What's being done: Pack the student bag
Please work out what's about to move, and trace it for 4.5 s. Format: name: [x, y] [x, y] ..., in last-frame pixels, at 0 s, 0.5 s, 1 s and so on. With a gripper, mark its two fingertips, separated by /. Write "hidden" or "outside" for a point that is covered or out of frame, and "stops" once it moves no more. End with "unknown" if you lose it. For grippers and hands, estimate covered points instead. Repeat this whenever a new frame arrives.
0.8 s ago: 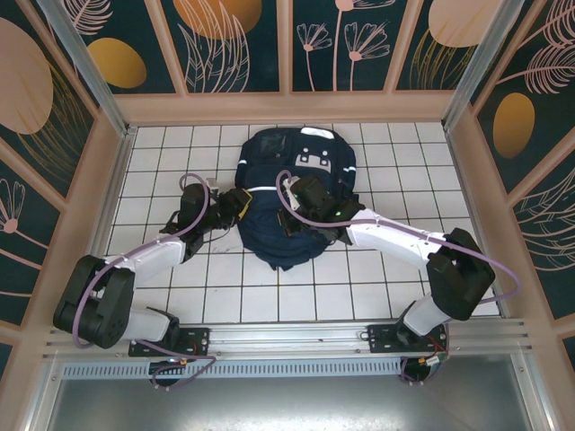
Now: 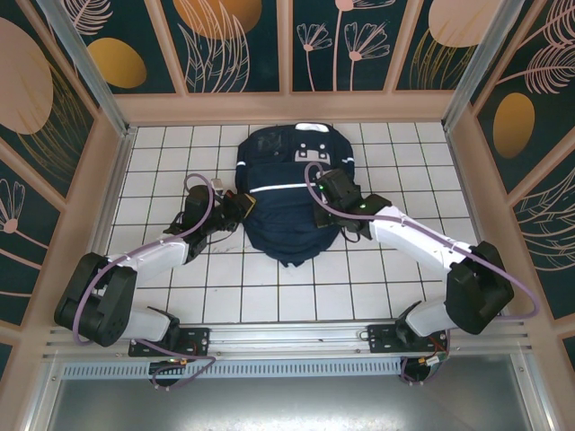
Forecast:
robot's left gripper: [252, 201]/[252, 201] [251, 201]/[251, 201] [246, 202]/[246, 201] [235, 201]/[235, 201] [234, 200]/[235, 199] [199, 189]/[219, 172] [137, 206]/[165, 184] [129, 219]/[159, 199] [135, 223]/[165, 207] [151, 205]/[184, 199]
robot's right gripper: [322, 208]/[322, 208] [337, 200]/[337, 200] [335, 194]/[335, 194] [322, 197]/[322, 197] [325, 193]/[335, 188] [357, 154]/[392, 152] [399, 159]/[434, 170] [400, 191]/[432, 200] [393, 201]/[424, 210] [387, 193]/[419, 198]

